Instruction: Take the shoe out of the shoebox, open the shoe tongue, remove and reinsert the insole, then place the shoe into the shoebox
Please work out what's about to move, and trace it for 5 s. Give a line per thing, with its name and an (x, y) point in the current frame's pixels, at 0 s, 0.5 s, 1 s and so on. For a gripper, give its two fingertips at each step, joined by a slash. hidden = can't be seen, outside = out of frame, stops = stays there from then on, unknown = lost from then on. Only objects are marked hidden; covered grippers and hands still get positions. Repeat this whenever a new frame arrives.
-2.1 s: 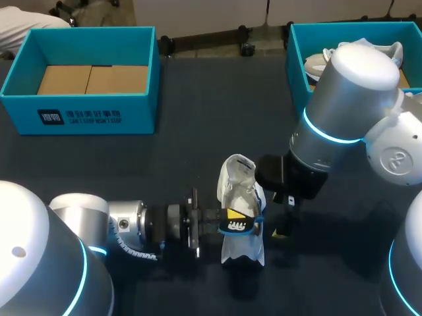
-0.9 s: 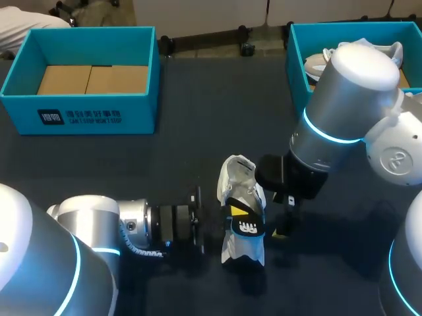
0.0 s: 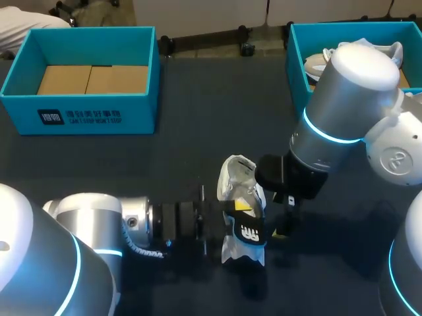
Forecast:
black and blue insole: (246, 226) (247, 223) (245, 219) (245, 218) (244, 217) (244, 217) (244, 217) (244, 216) (242, 214) stops
robot's left gripper: (251, 211)/(252, 223) (254, 216)/(254, 220) (253, 218)/(253, 221) (250, 215)/(250, 218) (247, 218)/(247, 220) (251, 218)/(251, 222) (250, 214)/(249, 224) (251, 216)/(250, 226) (247, 223)/(246, 226) (246, 221)/(245, 224) (248, 218)/(247, 226)

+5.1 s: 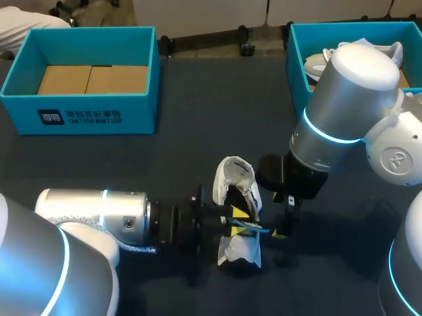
robot's left gripper: (248, 217)/(247, 225) (246, 225)/(246, 227) (241, 222)/(241, 224) (244, 219)/(243, 226) (247, 218)/(246, 228) (252, 219)/(250, 230) (248, 224)/(248, 226) (244, 220)/(243, 222) (249, 216)/(248, 229) (252, 219)/(250, 230) (252, 224)/(251, 227)

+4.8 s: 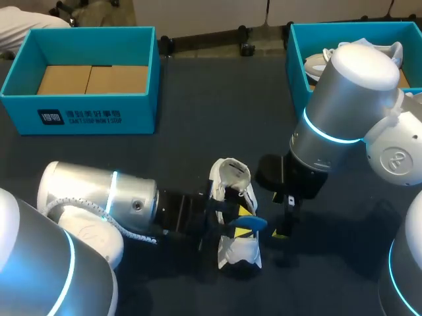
robot's left gripper: (252, 218)/(250, 229) (247, 223)/(247, 226) (243, 221)/(242, 223) (249, 218)/(248, 227) (251, 219)/(249, 228) (245, 225)/(244, 227) (245, 222)/(244, 224) (245, 215)/(243, 228) (241, 215)/(238, 230) (239, 224)/(239, 226) (239, 223)/(239, 224)

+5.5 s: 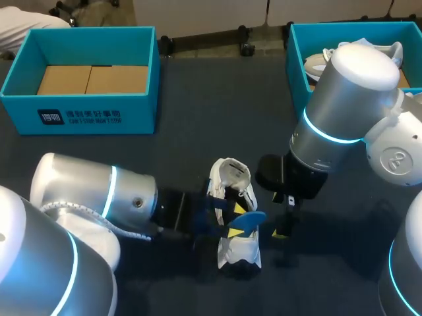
robot's left gripper: (246, 216)/(243, 229) (235, 210)/(231, 226) (221, 210)/(215, 224) (209, 201)/(206, 206) (201, 185)/(201, 186) (204, 174)/(204, 175) (210, 178)/(210, 178) (222, 181)/(222, 181) (223, 201)/(222, 201) (226, 210)/(225, 210) (232, 219)/(231, 219)
robot's right gripper: (277, 236)/(277, 205) (277, 236)/(277, 205) (288, 228)/(283, 197) (328, 213)/(316, 182) (333, 213)/(321, 183) (349, 204)/(335, 174) (370, 204)/(356, 172) stops

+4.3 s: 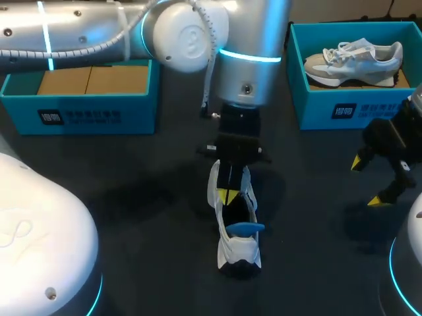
robot's left gripper: (226, 202)/(225, 202) (230, 219)/(230, 218) (233, 219)/(232, 219) (239, 228)/(238, 228) (237, 237)/(236, 237) (236, 241)/(236, 241) (234, 225)/(234, 225) (236, 238)/(236, 238) (240, 239)/(239, 239) (231, 223)/(230, 223) (240, 241)/(239, 241)

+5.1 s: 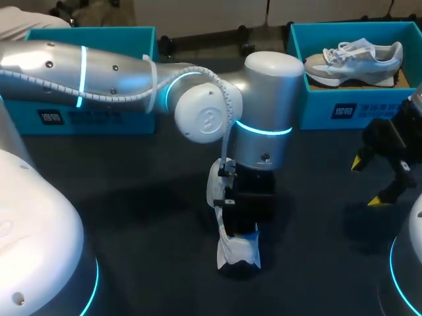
robot's left gripper: (241, 242)/(240, 242) (240, 244)/(239, 244) (226, 222)/(225, 222) (237, 224)/(237, 224) (241, 227)/(240, 227) (238, 242)/(238, 243) (235, 248)/(234, 248) (229, 222)/(229, 222) (231, 242)/(231, 242) (231, 232)/(230, 232) (232, 241)/(232, 241)

